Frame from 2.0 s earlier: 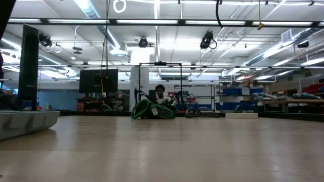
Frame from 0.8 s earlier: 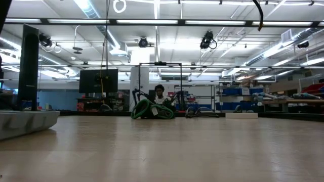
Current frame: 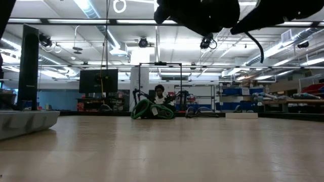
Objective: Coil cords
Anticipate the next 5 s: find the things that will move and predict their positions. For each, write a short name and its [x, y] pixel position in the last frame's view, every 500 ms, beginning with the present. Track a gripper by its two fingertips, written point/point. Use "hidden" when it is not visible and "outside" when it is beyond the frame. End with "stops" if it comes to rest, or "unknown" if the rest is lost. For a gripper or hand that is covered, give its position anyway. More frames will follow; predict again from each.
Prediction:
black cord: [258, 43] [272, 60] [269, 103] [268, 123] stops
black cord spool: [225, 11] [227, 28] [281, 92] [300, 116] stops
robot's left gripper: [206, 32]/[206, 32] [206, 52]/[206, 52] [211, 71]/[211, 71] [220, 61]/[220, 61] [240, 41]/[240, 41] [251, 39]/[251, 39] [244, 61]/[249, 57] [256, 55]/[261, 51] [266, 85]/[271, 86] [274, 86]/[278, 91] [286, 96]/[289, 102]
robot's right gripper: [232, 31]/[232, 31] [243, 49]/[243, 49] [265, 74]/[265, 74] [280, 81]/[272, 84] [316, 77]/[301, 83] [311, 74]/[305, 78] outside/[315, 86] [316, 92]/[305, 93] outside/[319, 102] [323, 104]/[320, 102] outside

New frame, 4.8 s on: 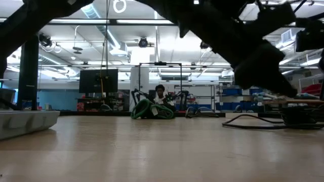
black cord: [268, 123] [268, 123] [268, 123] [269, 123] [271, 123] [269, 115] [250, 87] [248, 76] [254, 76] [257, 74] [260, 72]
black cord spool: [300, 116] [300, 116] [299, 116] [295, 116] [279, 108] [266, 79] [247, 24] hidden hidden hidden hidden
robot's left gripper: [289, 89]/[293, 94] [286, 103]/[288, 110] [284, 103]/[286, 112] [288, 107]/[289, 111] [273, 107]/[273, 107] [258, 52]/[258, 52] [235, 5]/[235, 5] outside outside outside outside
robot's right gripper: outside outside outside [320, 107]/[316, 112] outside/[320, 106] [313, 79]/[311, 83] [300, 17]/[292, 25] outside outside outside outside

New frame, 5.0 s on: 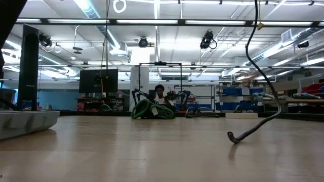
black cord: [260, 72] [260, 74] [266, 71] [286, 71] [287, 78] [283, 83] [281, 88] [274, 82] [261, 77] [254, 76] [254, 79]

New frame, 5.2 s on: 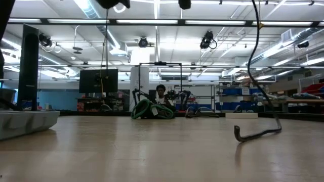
black cord: [254, 80] [238, 77] [238, 76] [248, 74] [254, 73] [257, 72] [261, 73] [252, 77] [227, 83] [210, 89] [206, 93]
robot's right gripper: outside outside outside outside [236, 9]/[236, 11] [246, 16]/[245, 18] [243, 17]/[243, 17] [236, 28]/[236, 28] [217, 20]/[217, 20] [191, 9]/[191, 9] outside

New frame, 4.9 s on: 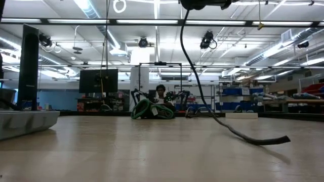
black cord: [202, 94] [224, 92] [220, 88] [218, 86] [218, 85] [244, 78] [255, 72] [255, 70] [266, 64] [269, 63] [264, 63]
black cord spool: [194, 1] [198, 4] [198, 5] [201, 7] [202, 6] [201, 7] hidden hidden hidden hidden hidden
robot's right gripper: [184, 0]/[184, 0] outside outside outside outside outside [222, 8]/[222, 8] [217, 10]/[216, 11] [229, 15]/[228, 17] [238, 12]/[237, 15] [249, 29]/[247, 32]

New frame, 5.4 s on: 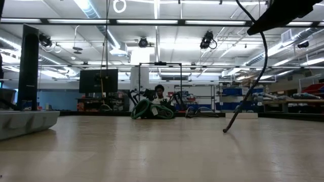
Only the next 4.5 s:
black cord: [261, 64] [252, 67] [225, 65] [207, 66] [207, 70] [216, 78] [210, 75] [212, 71] [210, 65] [216, 57]
black cord spool: hidden hidden hidden hidden [204, 0] [206, 2] [210, 9] [210, 15] stops
robot's left gripper: outside outside outside outside outside outside outside [213, 2]/[213, 2] [214, 6]/[214, 6] [214, 7]/[214, 7]
robot's right gripper: [249, 33]/[249, 34] [235, 42]/[235, 42] [213, 40]/[213, 40] [206, 25]/[206, 25] [207, 26]/[207, 26] [199, 33]/[199, 33] [198, 27]/[198, 27] [205, 14]/[205, 14] [207, 2]/[207, 2] outside

